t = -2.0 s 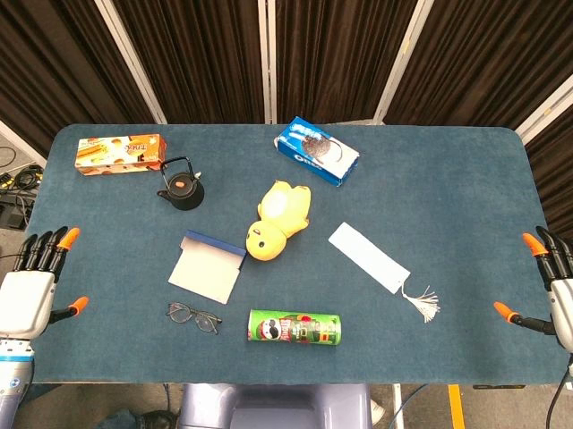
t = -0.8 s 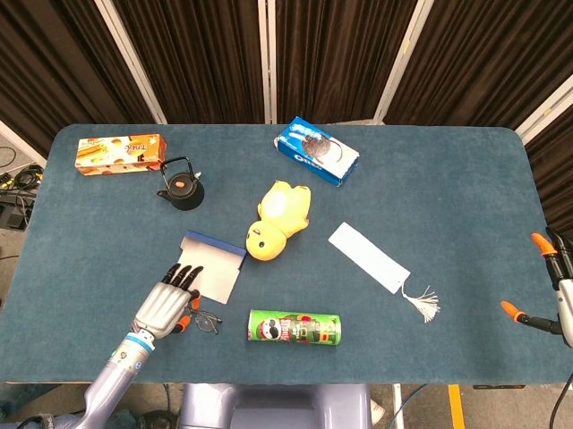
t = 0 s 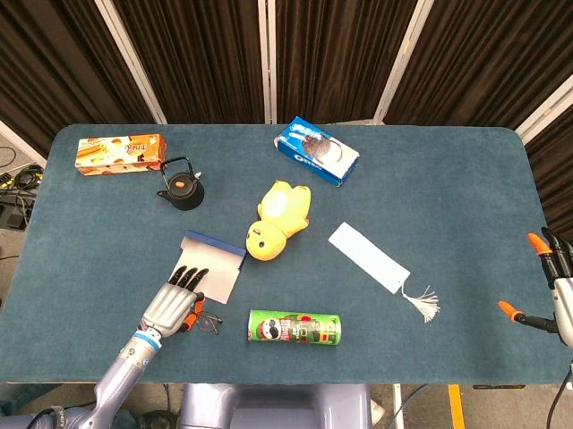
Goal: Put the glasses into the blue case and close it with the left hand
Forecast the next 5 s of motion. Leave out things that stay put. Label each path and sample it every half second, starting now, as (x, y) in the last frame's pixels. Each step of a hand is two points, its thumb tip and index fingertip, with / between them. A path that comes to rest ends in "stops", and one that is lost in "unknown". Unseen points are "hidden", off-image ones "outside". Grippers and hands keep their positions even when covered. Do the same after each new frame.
thin-framed glasses: (194, 318) (192, 306) (200, 273) (206, 257) (207, 255) (212, 258) (214, 258) (214, 254) stops
left robot hand: (195, 315)/(197, 312) (194, 305)/(196, 303) (201, 273)/(202, 271) (208, 258)/(209, 255) (207, 257)/(211, 246) (207, 265)/(221, 222) (211, 262)/(229, 210) (215, 255)/(235, 205) (214, 250)/(235, 199) (199, 263)/(221, 208) (186, 283)/(205, 245)

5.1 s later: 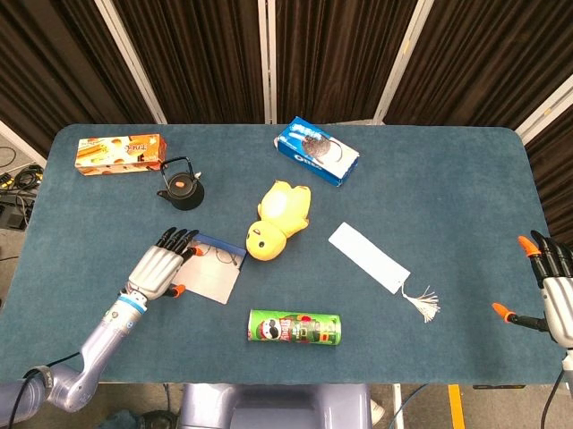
thin-framed glasses: (214, 252) (214, 252) (214, 252) (215, 251) (218, 246) (217, 249) (207, 264) (190, 282) hidden hidden hidden
blue glasses case: (208, 266) (208, 266) (208, 266) (208, 264) (211, 256) (212, 254) (203, 267) (189, 283) (192, 285) stops
left robot hand: (184, 287)/(201, 253) (193, 296)/(210, 264) (195, 294)/(211, 264) (196, 291)/(212, 266) (199, 279)/(213, 261) (201, 273)/(213, 260) (189, 282)/(194, 279) (178, 288)/(182, 285) (189, 286)/(201, 263) (188, 291)/(212, 239) (176, 294)/(206, 240)

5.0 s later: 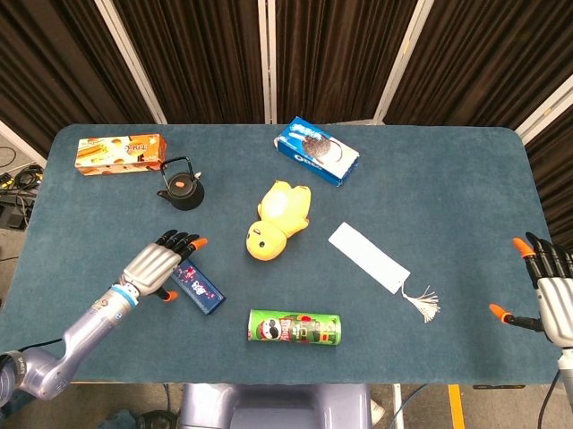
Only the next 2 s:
left robot hand: (176, 294)/(206, 240) (182, 301)/(213, 258) (182, 300)/(201, 276) (176, 295)/(197, 259) (143, 276)/(154, 215)

